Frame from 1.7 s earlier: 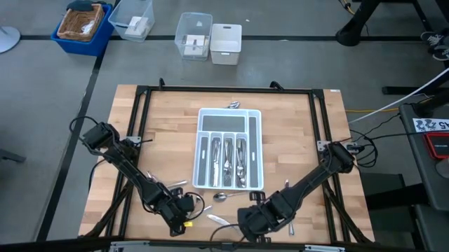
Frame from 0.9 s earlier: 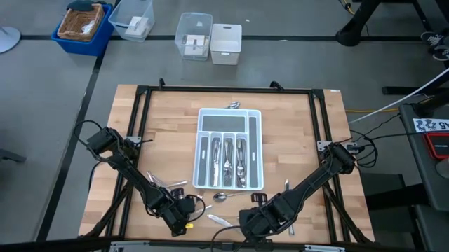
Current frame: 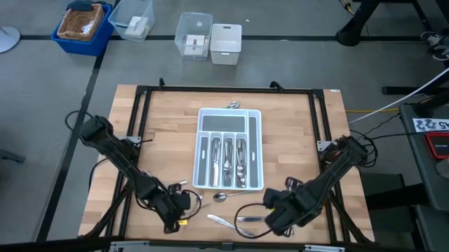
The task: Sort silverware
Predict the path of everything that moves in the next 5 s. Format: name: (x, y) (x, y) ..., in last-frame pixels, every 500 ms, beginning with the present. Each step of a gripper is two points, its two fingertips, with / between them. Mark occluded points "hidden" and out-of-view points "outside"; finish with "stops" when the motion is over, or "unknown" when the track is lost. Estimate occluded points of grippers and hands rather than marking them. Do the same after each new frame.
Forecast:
silver fork: (189, 213) (190, 214) (191, 215) (192, 215) (194, 214) (196, 213) (208, 195) (222, 173) (228, 163) stops
robot's left gripper: (185, 215)/(185, 215) (209, 194)/(209, 194) (200, 209)/(199, 213) (198, 214)/(195, 219) (199, 215)/(197, 217) (199, 216)/(199, 216) (222, 190)/(222, 191) (228, 162)/(228, 162) (229, 162)/(230, 162) (229, 165)/(233, 165) (230, 165)/(233, 168)
robot's right gripper: (282, 210)/(283, 205) (278, 192)/(280, 187) (276, 189)/(278, 184) (276, 189)/(278, 184) (276, 189)/(278, 184) (277, 189)/(279, 183) (278, 167)/(280, 162) (276, 163)/(279, 158) (278, 166)/(280, 161) (283, 176)/(286, 172) (290, 193)/(294, 191)

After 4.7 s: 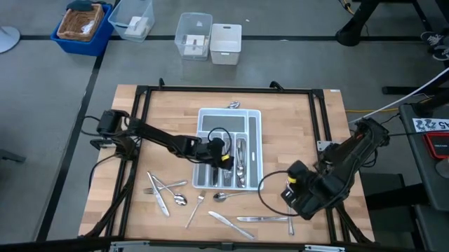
silver table knife: (289, 208) (289, 208) (289, 208) (289, 208) (289, 208) (288, 207) (289, 206) (287, 204) (285, 204) (281, 200) (261, 181)
robot's left gripper: (230, 165)/(234, 167) (228, 164)/(230, 167) (219, 164)/(221, 168) stops
robot's right gripper: (292, 183)/(295, 179) (282, 202)/(286, 201) (285, 206)/(289, 206) (287, 211)/(291, 210) (287, 210)/(291, 209) (288, 208)/(289, 208) (288, 208)/(289, 207) (287, 208)/(288, 207) (286, 208)/(287, 207) (282, 204)/(282, 203) (261, 182)/(260, 181)

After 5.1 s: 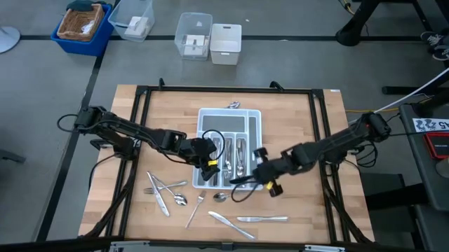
silver table knife: (257, 178) (239, 163) (226, 162) (216, 161) stops
robot's left gripper: (218, 167)/(220, 170) (198, 174)/(201, 176) (194, 177)/(198, 179) (194, 177)/(198, 178) (194, 177)/(198, 178) (181, 190)/(186, 192) (163, 197)/(168, 199) (152, 186)/(159, 186) stops
robot's right gripper: (255, 177)/(255, 176) (239, 161)/(238, 160) (219, 159)/(218, 159) (217, 154)/(216, 153) (216, 153)/(212, 151) (213, 140)/(210, 137) (229, 146)/(227, 141) (260, 158)/(259, 152) (271, 151)/(270, 145) (280, 146)/(280, 140) (283, 145)/(283, 139)

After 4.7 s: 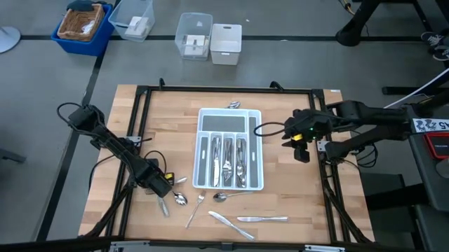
silver table knife: (159, 195) (156, 196) (162, 199) (179, 198) (196, 176) (208, 160) (211, 162) (212, 162) stops
robot's left gripper: (154, 186)/(158, 186) (156, 186)/(157, 186) (163, 189)/(164, 189) (182, 189)/(183, 189) (203, 161)/(204, 161) (210, 141)/(211, 140) (213, 148)/(214, 148) (215, 154)/(218, 154) (214, 167)/(215, 167) (182, 185)/(184, 186) (174, 180)/(175, 182)

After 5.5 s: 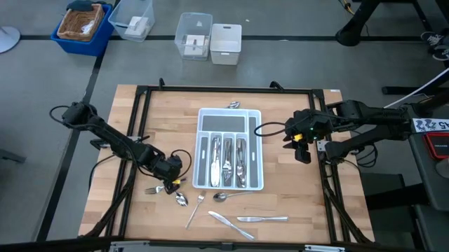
silver fork: (166, 185) (166, 185) (166, 185) (168, 184) (204, 173) (227, 167) (231, 167) (233, 168) (233, 169) stops
robot's left gripper: (174, 179)/(176, 183) (174, 182)/(175, 187) (174, 183)/(174, 183) (179, 186)/(179, 186) (209, 170)/(209, 170) (232, 158)/(232, 158) (228, 158)/(228, 159) (229, 159)/(229, 159) (229, 157)/(232, 157) (230, 155)/(232, 156) (212, 165)/(213, 166)
robot's right gripper: (284, 147)/(284, 141) (284, 147)/(284, 141) (283, 147)/(284, 141) (283, 146)/(284, 140) (283, 146)/(283, 140) (283, 146)/(283, 141) (283, 147)/(283, 141) (283, 147)/(283, 141) (272, 153)/(272, 147) (255, 165)/(255, 160) (243, 176)/(244, 170)

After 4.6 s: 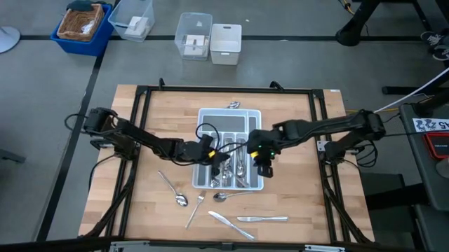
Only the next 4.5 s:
robot's left gripper: (229, 157)/(231, 157) (207, 167)/(208, 168) (200, 172)/(201, 173) stops
robot's right gripper: (255, 166)/(255, 161) (240, 177)/(240, 171) (232, 177)/(233, 172) (232, 175)/(233, 170) (233, 176)/(234, 170) (234, 186)/(235, 180) (231, 188)/(231, 183) (232, 183)/(232, 181) (234, 186)/(234, 185) (242, 185)/(242, 184)

